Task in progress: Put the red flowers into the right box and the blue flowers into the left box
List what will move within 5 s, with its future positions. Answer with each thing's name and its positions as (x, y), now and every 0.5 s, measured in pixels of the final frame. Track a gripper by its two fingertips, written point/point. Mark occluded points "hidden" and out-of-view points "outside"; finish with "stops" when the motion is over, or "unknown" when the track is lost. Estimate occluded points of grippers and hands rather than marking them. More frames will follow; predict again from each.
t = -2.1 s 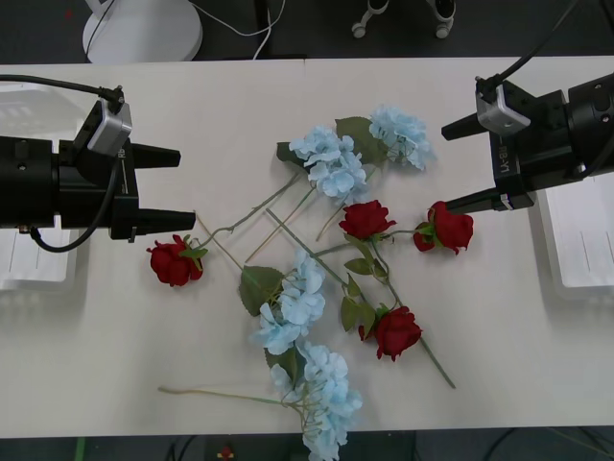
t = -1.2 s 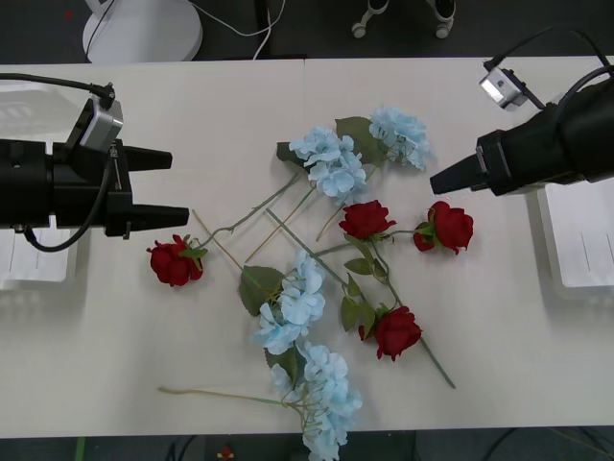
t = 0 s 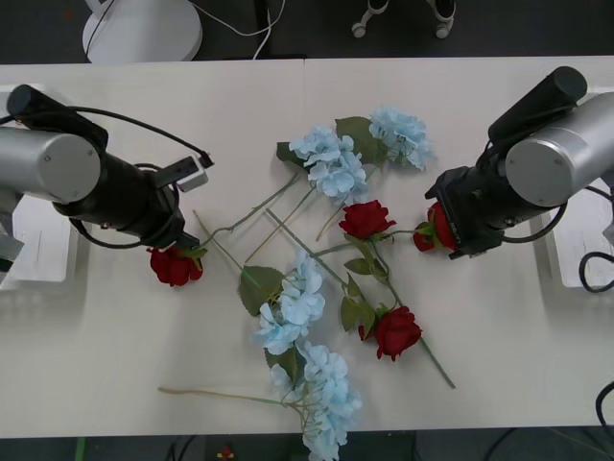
red rose: (211, 236) (211, 236) (213, 236) (205, 240) (177, 230) (199, 223) stops
red rose: (411, 231) (411, 231) (411, 231) (411, 231) (411, 231) (417, 230) (461, 192) (520, 148) (584, 133) (609, 135) (612, 144)
red rose with leaves: (387, 275) (387, 275) (387, 275) (387, 275) (387, 275) (387, 277) (415, 275) (500, 256) (529, 252) stops
robot's left gripper: (195, 242)/(176, 200) (202, 252)/(191, 228) (205, 247)/(205, 247) (204, 251)/(203, 250) (182, 234)/(181, 234) (207, 209)/(193, 222) (221, 194)/(179, 217) (180, 188)/(138, 165) (151, 197)/(139, 144) (164, 215)/(156, 164) (172, 232)/(169, 181)
robot's right gripper: (430, 199)/(451, 251) (422, 211)/(436, 261) (407, 214)/(419, 263) (402, 221)/(413, 266) (407, 234)/(411, 252) (413, 237)/(413, 238) (465, 184)/(466, 185) (521, 141)/(521, 141) (604, 129)/(605, 129) outside outside

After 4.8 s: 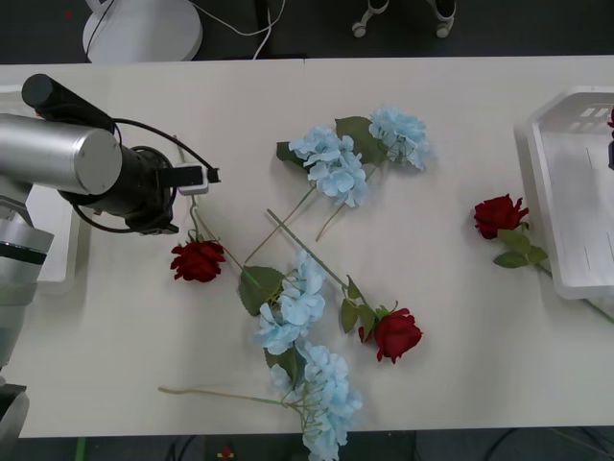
red rose: (196, 223) (198, 222) (199, 222) (201, 222) (201, 222) (202, 220) (212, 212) (221, 203) (225, 211) (227, 223) (227, 223)
red rose: (612, 144) hidden hidden hidden hidden (612, 158) (612, 158) (612, 158) (612, 158) (612, 158) hidden
red rose with leaves: (529, 252) (529, 252) (529, 252) (529, 252) (529, 252) (529, 252) (529, 252) (529, 252) (524, 260) (518, 271) (540, 222)
robot's left gripper: (175, 226)/(169, 175) (172, 247)/(168, 198) (188, 232)/(164, 195) (201, 209)/(163, 199) (230, 225)/(185, 226) (219, 225)/(203, 228) (228, 221)/(227, 221) (239, 206)/(239, 206) (246, 183)/(234, 215) (226, 185)/(177, 197) (172, 201)/(141, 163)
robot's right gripper: outside outside (544, 171)/(595, 155) (544, 221)/(582, 191) (536, 251)/(572, 221) (513, 257)/(547, 227) (490, 265)/(522, 235) (487, 268)/(520, 238) (498, 259)/(512, 247) (495, 253)/(496, 252) (468, 232)/(469, 232)

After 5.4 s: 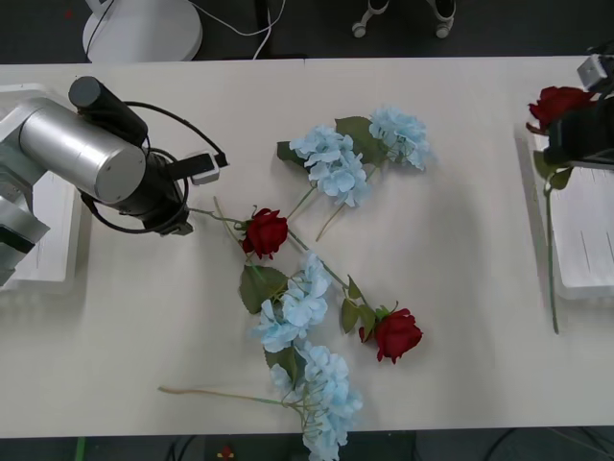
red rose: (227, 223) (227, 223) (227, 222) (230, 217) (231, 189) (230, 144) (268, 126) (332, 121) (350, 120) (368, 119) (375, 119)
red rose with leaves: (558, 182) hidden hidden (597, 169) (592, 169) stops
robot's left gripper: (188, 226)/(169, 180) (199, 241)/(186, 195) (216, 229)/(209, 205) (219, 220)/(219, 220) (227, 191)/(227, 190) (230, 168)/(229, 168) (285, 142)/(285, 142) (374, 141)/(374, 141) (406, 128)/(406, 128) (410, 133)/(410, 133) (409, 134)/(409, 134)
robot's right gripper: (547, 156)/(548, 156) outside outside outside (584, 138)/outside (540, 119)/(582, 138) (481, 172)/(514, 171) (475, 228)/(490, 208) (444, 238)/(456, 216) (464, 199)/(471, 185) (473, 214)/(474, 191)

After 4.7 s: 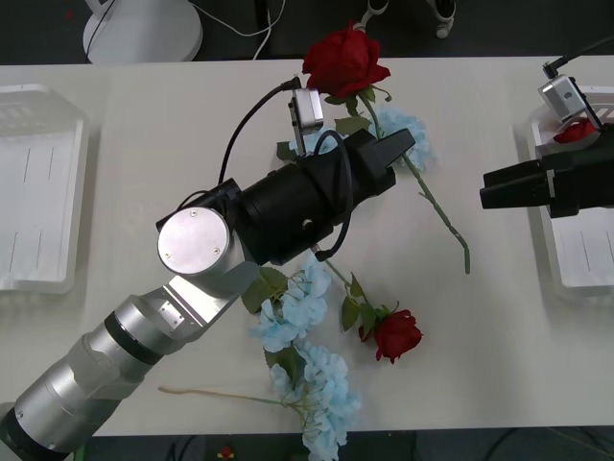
robot's left gripper: (410, 134)/(409, 134) (409, 134)/(409, 134) (409, 134)/(409, 134) (409, 134)/(409, 134) (414, 131)/(404, 137) (409, 127)/(378, 146) (308, 164)/(286, 168) (212, 226)/(185, 202) (159, 234)/(155, 182) (192, 246)/(189, 196) (239, 280)/(248, 228)
robot's right gripper: (482, 196)/(484, 182) (464, 230)/(465, 204) (429, 259)/(435, 234) (430, 251)/(430, 250) (431, 250)/(431, 250) (435, 250)/(435, 250) (523, 196)/(523, 196) outside outside outside (585, 152)/outside

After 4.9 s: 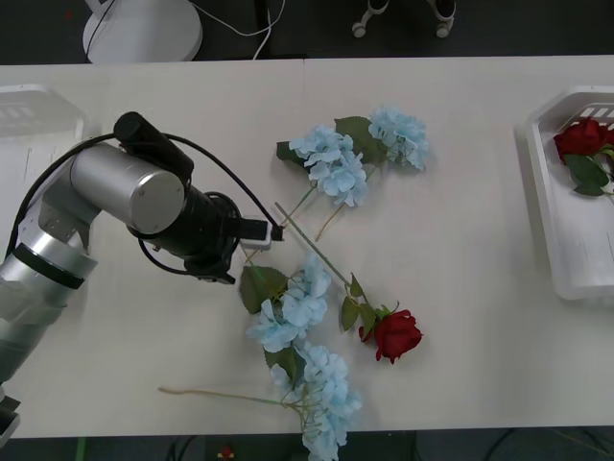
blue hydrangea: (278, 288) (278, 288) (278, 282) (277, 266) (275, 250) (193, 155) (90, 119) (20, 141) hidden hidden (14, 165)
blue hydrangea: (379, 159) (379, 159) (379, 159) (379, 159) (379, 159) (384, 161) (388, 163) (394, 166) (429, 147) (458, 75) (344, 42)
robot's left gripper: (233, 276)/(240, 224) (248, 284)/(261, 233) (250, 284)/(264, 247) (257, 271)/(260, 262) (250, 244)/(250, 243) (175, 159)/(175, 158) (95, 137)/(95, 137) (17, 172)/(16, 172) outside outside (5, 152)/outside
robot's right gripper: outside (479, 138)/(523, 171) (404, 140)/(447, 169) (379, 157)/(421, 183) (367, 161)/(406, 187) (374, 168)/(396, 183) (383, 174)/(393, 180) (389, 178)/(390, 178) (443, 163)/(444, 163) (462, 74)/(462, 74) (334, 52)/(334, 52)

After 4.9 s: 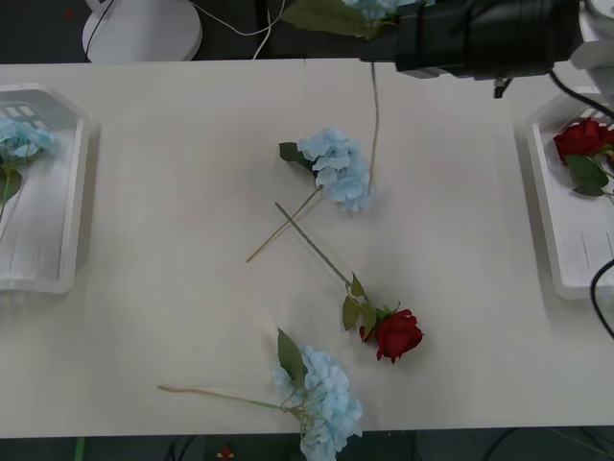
blue hydrangea: (365, 43) (262, 39) (222, 39) (197, 40) (181, 41) (172, 41) (140, 45) (77, 53) (3, 91) hidden hidden
robot's left gripper: outside (48, 143)/(20, 152) (98, 176)/(81, 163) (208, 168)/(181, 155) (224, 153)/(216, 150) (219, 150)/(219, 149) (181, 138)/(181, 138) (96, 137)/(95, 137) outside outside outside
robot's right gripper: (366, 48)/(367, 48) (249, 45)/(249, 45) (185, 26)/(186, 26) (166, 46)/(166, 46) (167, 43)/(167, 43) (162, 41)/(172, 43) (151, 36)/(192, 44) (265, 36)/(292, 65) (345, 61)/(356, 114) (378, 124)/(375, 177) (381, 199)/(365, 244)

